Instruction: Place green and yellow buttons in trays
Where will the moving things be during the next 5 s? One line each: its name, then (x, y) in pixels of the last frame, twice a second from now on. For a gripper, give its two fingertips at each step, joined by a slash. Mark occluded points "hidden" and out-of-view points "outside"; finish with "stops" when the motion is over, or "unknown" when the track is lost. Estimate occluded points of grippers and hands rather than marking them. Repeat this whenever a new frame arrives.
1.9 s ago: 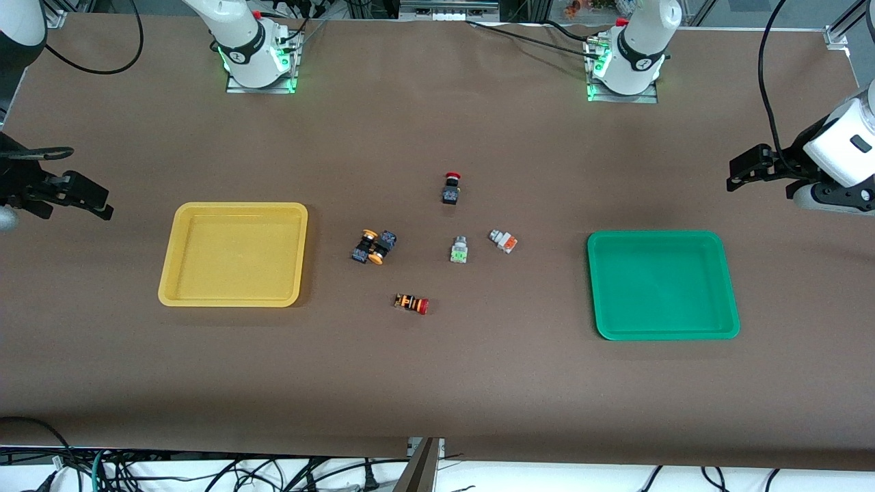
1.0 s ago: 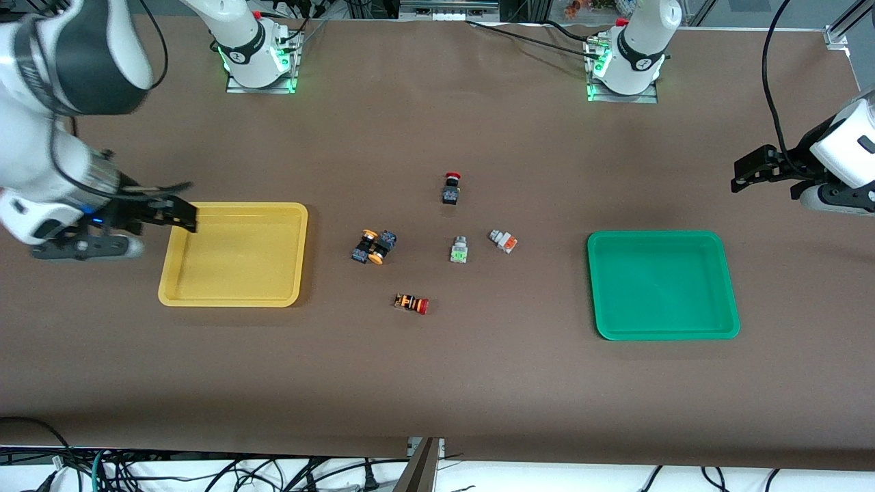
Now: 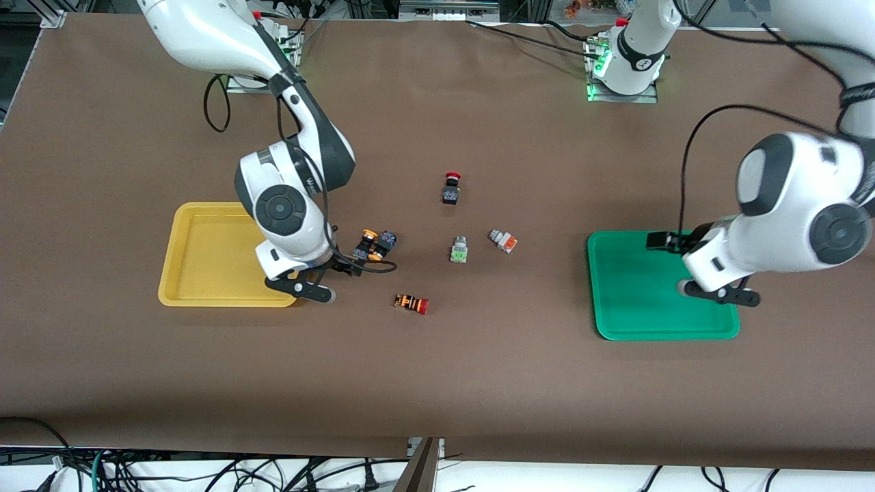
black button with small yellow cap: (364, 246) (364, 246) (364, 246) (364, 246) (364, 246) (368, 248) (350, 251) (306, 255) (244, 259) (202, 264) (201, 269)
white and orange button: (503, 241) (503, 241) (503, 241) (503, 241) (506, 242) (521, 247) (578, 256) (633, 262) hidden hidden (634, 264)
robot's left gripper: (652, 241)/(695, 248) (555, 256)/(592, 243) (502, 257)/(529, 234) (499, 248)/(523, 225) (498, 243)/(517, 226) (506, 245)/(516, 235) (578, 257)/(594, 250) (634, 262)/(651, 261) (625, 260)/(652, 262) (564, 248)/(603, 244) (481, 246)/(519, 248)
robot's right gripper: (311, 262)/(349, 272) (329, 260)/(361, 278) (338, 260)/(368, 278) (345, 256)/(373, 275) (355, 251)/(377, 267) (360, 255)/(373, 264) (351, 261)/(364, 270) (294, 269)/(309, 275) (241, 273)/(257, 276) (184, 278)/(201, 279) (182, 279)/(199, 280)

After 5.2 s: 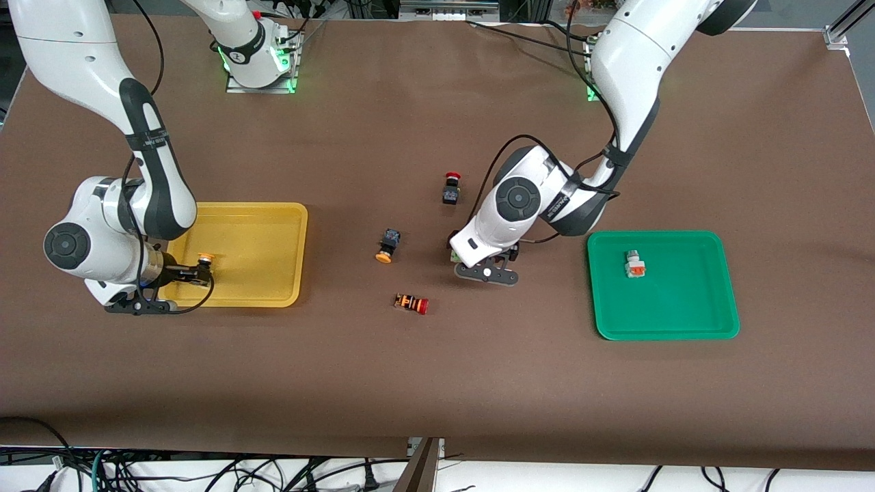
black button with wide yellow cap: (388, 246) (388, 246) (388, 246) (388, 246) (388, 247) (388, 249) (388, 251) (369, 255) (318, 261) (268, 266) (242, 268)
white and green button: (459, 250) hidden hidden hidden hidden hidden hidden (689, 301) stops
robot's left gripper: (462, 249)/(498, 254) (446, 239)/(480, 248) (453, 246)/(472, 250) (487, 264)/(503, 267) (595, 276)/(611, 283) (692, 286)/(707, 296) (681, 283)/(712, 307) (702, 239)/(752, 257) (738, 189)/(801, 191) (742, 175)/(804, 175) (738, 170)/(800, 170)
robot's right gripper: (177, 278)/(203, 279) (209, 279)/(244, 284) (290, 259)/(322, 273) (345, 243)/(372, 263) (369, 239)/(395, 260) (377, 241)/(401, 260) (383, 246)/(396, 256) (371, 257)/(384, 265) (304, 268)/(321, 273) (249, 273)/(267, 276) (233, 265)/(250, 267)

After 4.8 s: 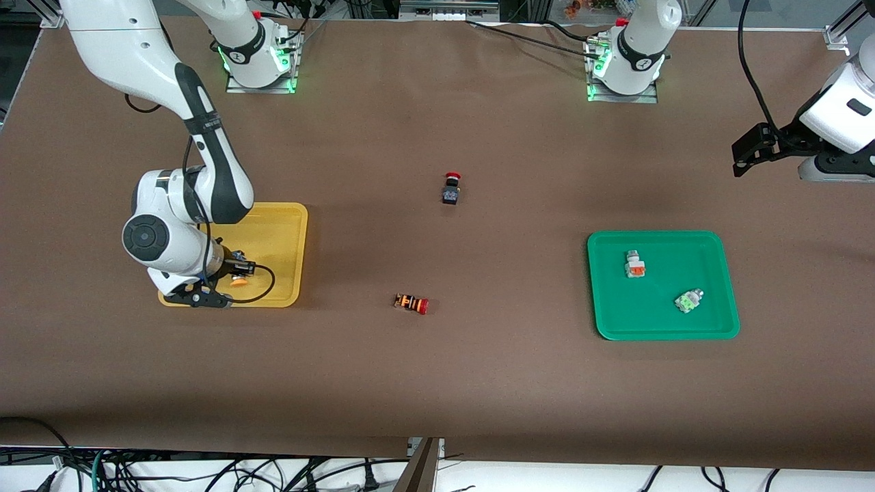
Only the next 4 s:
robot's left gripper: (738, 170)/(800, 170) (738, 170)/(800, 170) (737, 169)/(799, 170) (737, 167)/(798, 167) (736, 166)/(797, 167) (728, 165)/(790, 167) (728, 165)/(790, 166) (723, 161)/(784, 163) (723, 157)/(784, 159)
robot's right gripper: (230, 270)/(248, 272) (234, 263)/(253, 265) (211, 268)/(248, 272) (154, 260)/(197, 262) (102, 240)/(151, 243) (81, 232)/(133, 234) (45, 202)/(99, 204) (48, 196)/(102, 199) (46, 205)/(100, 208)

